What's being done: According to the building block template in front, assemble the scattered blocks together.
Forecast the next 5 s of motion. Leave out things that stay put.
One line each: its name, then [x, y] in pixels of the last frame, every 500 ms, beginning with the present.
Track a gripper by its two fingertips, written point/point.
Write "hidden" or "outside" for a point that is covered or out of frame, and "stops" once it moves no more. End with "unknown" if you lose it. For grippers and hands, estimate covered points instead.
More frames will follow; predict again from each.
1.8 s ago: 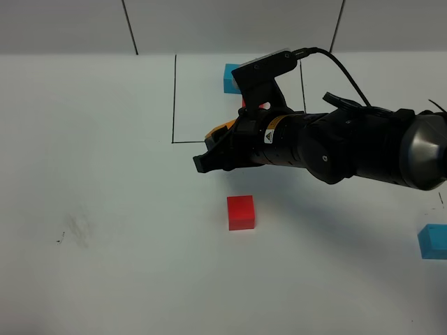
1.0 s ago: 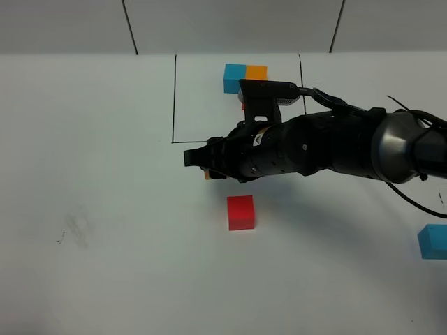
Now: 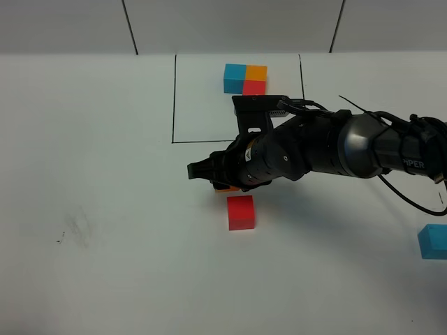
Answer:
orange block: [226, 175] [238, 175] [250, 174] [248, 174] [244, 178] [242, 181] hidden hidden hidden [236, 191] [238, 191]
black robot gripper: [214, 179]/[242, 179] [225, 179]/[253, 178] [235, 178]/[264, 176] [233, 179]/[263, 177] [229, 183]/[259, 181] [227, 185]/[256, 183] [227, 190]/[256, 188] [226, 194]/[256, 192] [225, 195]/[254, 193] [220, 197]/[250, 195] [222, 198]/[252, 195]

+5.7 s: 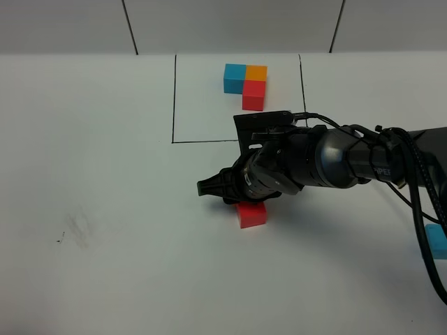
blue block: [435, 241] [435, 241] [435, 241] [435, 241] [435, 241] [435, 241] [435, 241] [435, 241] [435, 241] [435, 241] [420, 236]
black robot gripper: [228, 198]/[258, 193] [231, 199]/[261, 192] [222, 204]/[273, 191] [224, 198]/[279, 182] [249, 190]/[302, 173] [303, 185]/[353, 169] [357, 205]/[400, 194] [411, 227]/[445, 224] [412, 238]/[446, 236] [411, 247]/[446, 245] [406, 242]/[436, 238]

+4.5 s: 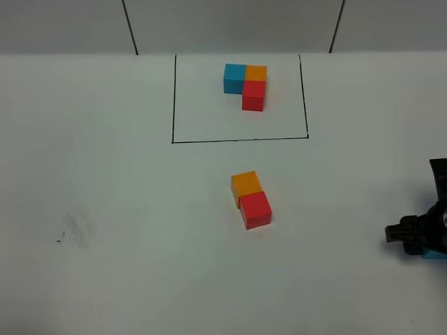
blue block: [435, 241] [419, 236] hidden hidden hidden [193, 179] [195, 187] [199, 199] [204, 209] [203, 208] [206, 198]
black robot gripper: [411, 248]/[446, 246] [405, 242]/[436, 238] [373, 198]/[401, 187] [327, 173]/[342, 150] [278, 183]/[275, 150] [215, 191]/[206, 164] [200, 201]/[189, 175] [203, 212]/[193, 186] [208, 222]/[197, 197] [207, 220]/[196, 195] [210, 210]/[200, 185]

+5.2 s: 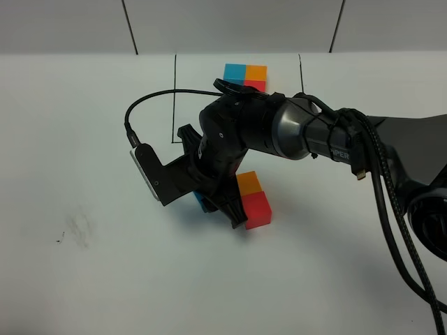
orange block: [247, 189] [247, 189] [247, 189] [247, 188] [248, 188] [249, 188] [254, 184] [258, 181] stops
red block: [256, 210] [256, 210] [256, 210] [256, 210] [256, 210] [258, 209] [264, 204] [269, 200] stops
blue block: [208, 194] [212, 196] [217, 197] [219, 193] [221, 195] [223, 197] [230, 191] [235, 188] stops
black robot gripper: [212, 207]/[202, 181] [216, 209]/[206, 184] [220, 210]/[210, 185] [222, 207]/[213, 182] [223, 209]/[214, 183] [225, 211]/[216, 185] [232, 207]/[223, 181] [237, 204]/[228, 178] [237, 204]/[228, 178] [237, 204]/[228, 178] [240, 213]/[223, 168]

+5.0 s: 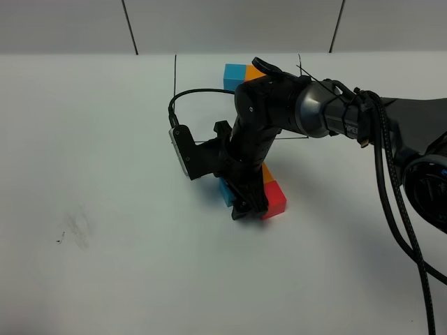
black robot gripper: [240, 214]/[223, 167] [232, 212]/[215, 164] [236, 181]/[218, 135] [272, 157]/[259, 114] [332, 136]/[321, 94] [442, 172]/[440, 125] outside outside outside outside outside

